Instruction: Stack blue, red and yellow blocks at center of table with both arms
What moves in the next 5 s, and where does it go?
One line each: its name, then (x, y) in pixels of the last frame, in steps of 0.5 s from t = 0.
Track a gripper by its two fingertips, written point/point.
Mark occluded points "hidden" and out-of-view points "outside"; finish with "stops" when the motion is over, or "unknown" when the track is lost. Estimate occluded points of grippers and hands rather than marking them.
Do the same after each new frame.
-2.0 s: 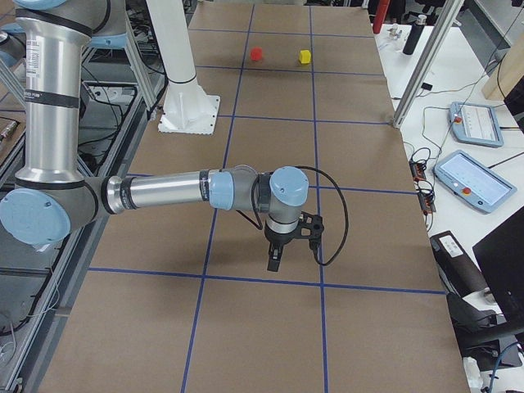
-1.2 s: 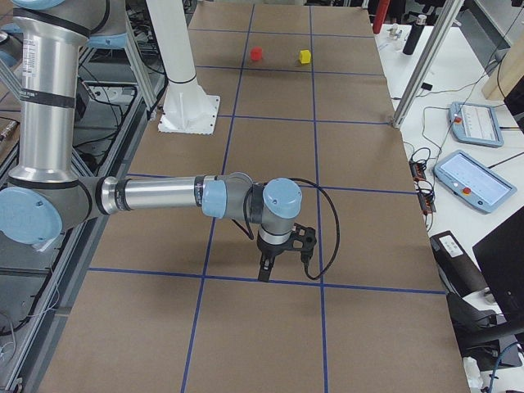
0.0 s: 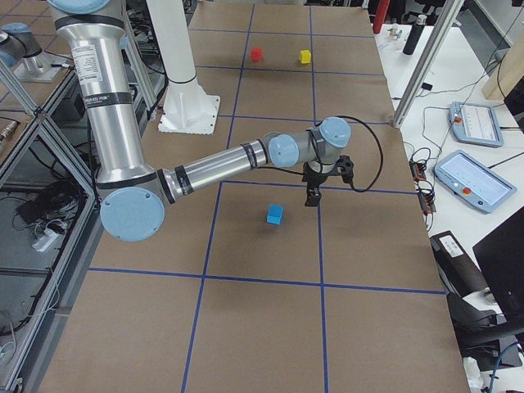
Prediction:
blue block: (274, 214) (274, 214) (274, 214) (277, 208) (287, 185) (297, 163) (305, 132) (306, 114) (301, 113) (298, 113) (296, 115)
robot's right gripper: (304, 182)/(307, 205) (289, 193)/(293, 213) (279, 197)/(283, 217) (275, 204)/(279, 223) (274, 206)/(275, 217) (288, 173)/(289, 184) (308, 122)/(310, 131) (304, 110)/(305, 118) (299, 107)/(300, 114) (296, 108)/(296, 116) (295, 107)/(295, 116)

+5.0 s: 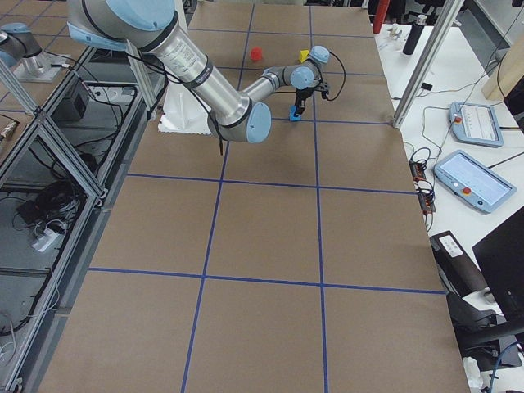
robot's left gripper: outside outside outside (277, 6)/(280, 12) (266, 28)/(269, 36) (261, 37)/(258, 46) (260, 39)/(256, 48) (260, 39)/(256, 49) (260, 42)/(256, 52) (260, 44)/(256, 53) (258, 46)/(254, 55)
robot's right gripper: (295, 108)/(295, 116) (301, 94)/(302, 108) (319, 102)/(321, 118) (321, 135)/(328, 153) (318, 153)/(325, 171) stops

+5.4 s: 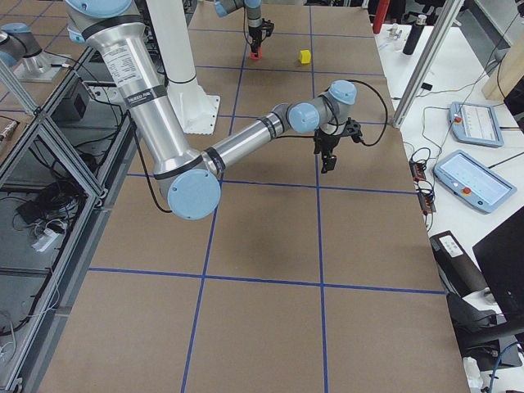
red block: (255, 53) (255, 51) (266, 68) (277, 84) (283, 92) (290, 97) (297, 99) (299, 102) stops
robot's left gripper: (257, 49)/(254, 54) (253, 45)/(251, 50) (268, 67)/(267, 73) (280, 86)/(279, 93) (288, 93)/(286, 100) (294, 94)/(292, 101) (300, 95)/(298, 101) (302, 98)/(301, 104) (302, 98)/(301, 105) (301, 100)/(299, 106) (299, 101)/(297, 108)

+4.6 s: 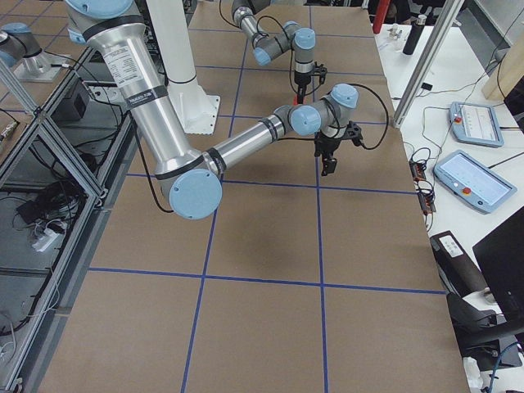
robot's left gripper: (300, 100)/(299, 107) (298, 101)/(297, 108) (299, 99)/(297, 108) (300, 85)/(298, 96) (290, 48)/(289, 58) (294, 26)/(296, 37) (298, 31)/(302, 41) (304, 39)/(308, 49) (307, 44)/(310, 54) (307, 46)/(311, 55) (305, 48)/(308, 57)

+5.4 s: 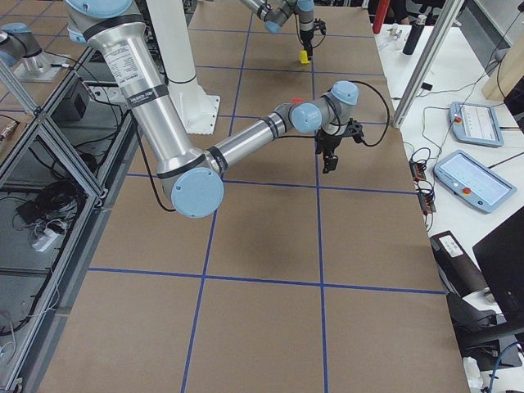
yellow block: (305, 56) (305, 56) (304, 59) (304, 62) (303, 65) (301, 85) (299, 92) (298, 96) stops
robot's left gripper: (304, 48)/(307, 58) (303, 49)/(306, 57) (299, 45)/(300, 50) (301, 36)/(302, 42) (303, 58)/(303, 65) (301, 80)/(300, 88) (300, 87)/(299, 95) (299, 90)/(298, 97) (298, 89)/(297, 97) (299, 84)/(297, 97) (295, 63)/(293, 74)

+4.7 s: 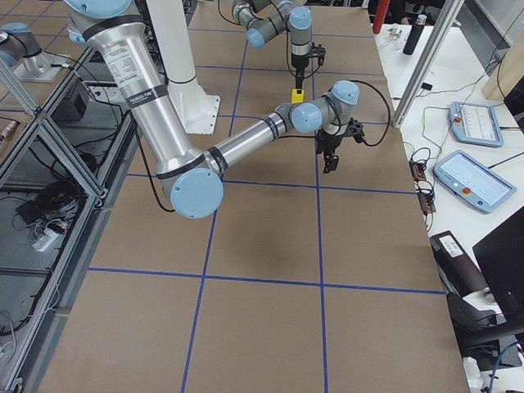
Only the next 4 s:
robot's left gripper: (299, 79)/(297, 92) (290, 46)/(287, 57) (294, 5)/(290, 15) outside stops
robot's right gripper: (318, 154)/(326, 172) (325, 158)/(333, 177) (328, 169)/(335, 188) (330, 187)/(335, 209) (320, 203)/(325, 228) (319, 207)/(323, 232) stops

